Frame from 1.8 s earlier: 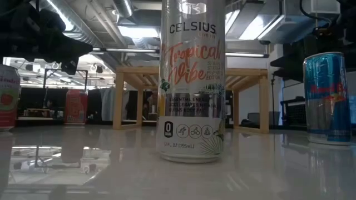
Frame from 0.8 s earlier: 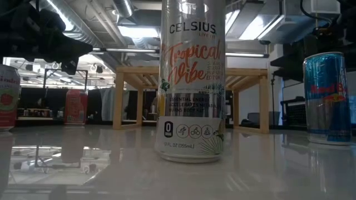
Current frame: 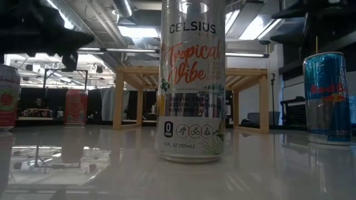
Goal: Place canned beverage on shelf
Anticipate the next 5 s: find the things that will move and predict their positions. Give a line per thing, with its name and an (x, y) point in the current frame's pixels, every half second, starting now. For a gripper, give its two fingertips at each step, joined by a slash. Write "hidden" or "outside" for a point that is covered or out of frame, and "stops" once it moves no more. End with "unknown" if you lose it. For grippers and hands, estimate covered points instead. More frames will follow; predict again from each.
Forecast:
blue and silver Red Bull can: (327, 98) (327, 98) (327, 98) (327, 98) (327, 98) (327, 98) (326, 98) (324, 97) (273, 34) (244, 23) (240, 41)
robot's left gripper: (95, 37)/(95, 37) (95, 19)/(95, 19) (95, 20)/(95, 20) (95, 20)/(95, 20) (95, 19)/(95, 19) (95, 18)/(95, 18) (95, 19)/(95, 19) (95, 20)/(95, 20) (94, 16)/(94, 16) (96, 21)/(96, 21) (96, 23)/(96, 23)
robot's right gripper: (273, 15)/(272, 35) outside/(271, 0) outside/(256, 3) outside/(277, 14) (333, 14)/(313, 35) (331, 42)/(312, 56) (343, 59)/(321, 72) (330, 67)/(316, 75) outside/(267, 1) (240, 3)/(242, 10) (237, 27)/(240, 31)

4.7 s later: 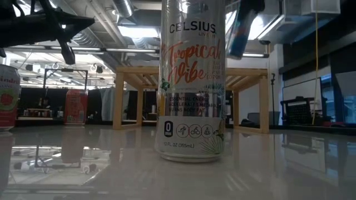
blue and silver Red Bull can: (240, 33) (239, 46) (236, 48) (241, 47) (257, 43) (248, 47) (243, 50) (241, 52) (240, 53) (241, 52) (238, 50)
robot's right gripper: (241, 19)/(244, 24) (238, 34)/(241, 38) (234, 35)/(237, 40) (239, 29)/(241, 34) (264, 29)/(265, 35) (249, 34)/(251, 40) (244, 38)/(245, 44) (239, 37)/(243, 44) (238, 37)/(241, 44) (238, 38)/(240, 42) (233, 27)/(231, 33)

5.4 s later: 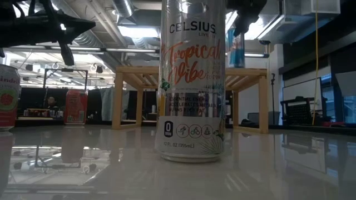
robot's right gripper: (237, 31)/(234, 37) (238, 35)/(235, 41) (239, 35)/(237, 41) (239, 35)/(236, 42) (238, 35)/(236, 42) (235, 16)/(234, 24) outside outside outside outside outside

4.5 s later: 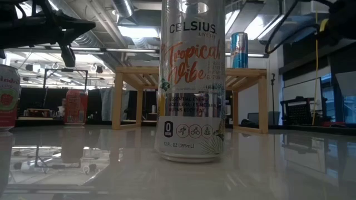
blue and silver Red Bull can: hidden hidden hidden (341, 92) (312, 99) (313, 100) (312, 100) (311, 100) stops
robot's left gripper: (96, 25)/(96, 25) (96, 25)/(96, 25) (96, 25)/(96, 25) (96, 26)/(96, 26) (97, 27)/(97, 27) (96, 26)/(96, 26) (109, 2)/(109, 2) outside outside outside outside
robot's right gripper: outside outside outside (341, 65)/outside (314, 66)/(336, 71) outside/(315, 18) outside/(348, 43) outside/(350, 63) (336, 76)/(321, 83) (311, 94)/(299, 97) (304, 88)/(295, 91)

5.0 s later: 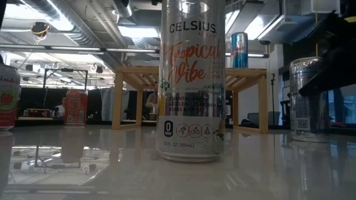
blue and silver Red Bull can: (309, 99) (288, 85) (278, 91) (268, 98) (266, 101) (269, 101) (269, 101) (269, 101) (273, 101) (265, 34) (256, 24)
robot's right gripper: (304, 88)/(295, 91) (275, 74)/(278, 81) (252, 90)/(265, 91) (247, 95)/(269, 97) (252, 74)/(272, 79) (295, 50)/(306, 65) (281, 80)/(296, 92) (257, 97)/(279, 102) (257, 103)/(270, 105) (248, 26)/(259, 31) (245, 14)/(256, 17)

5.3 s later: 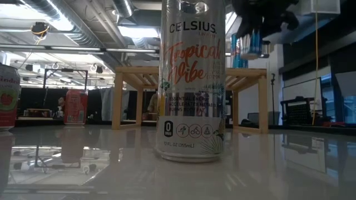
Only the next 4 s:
blue and silver Red Bull can: (251, 33) (249, 42) (248, 45) stops
robot's left gripper: outside outside outside outside outside outside outside (135, 2)/outside outside
robot's right gripper: (241, 34)/(253, 37) (240, 45)/(252, 47) (235, 48)/(253, 51) (230, 33)/(252, 36) outside outside outside/(231, 1) (208, 4)/(222, 31) outside/(193, 21)

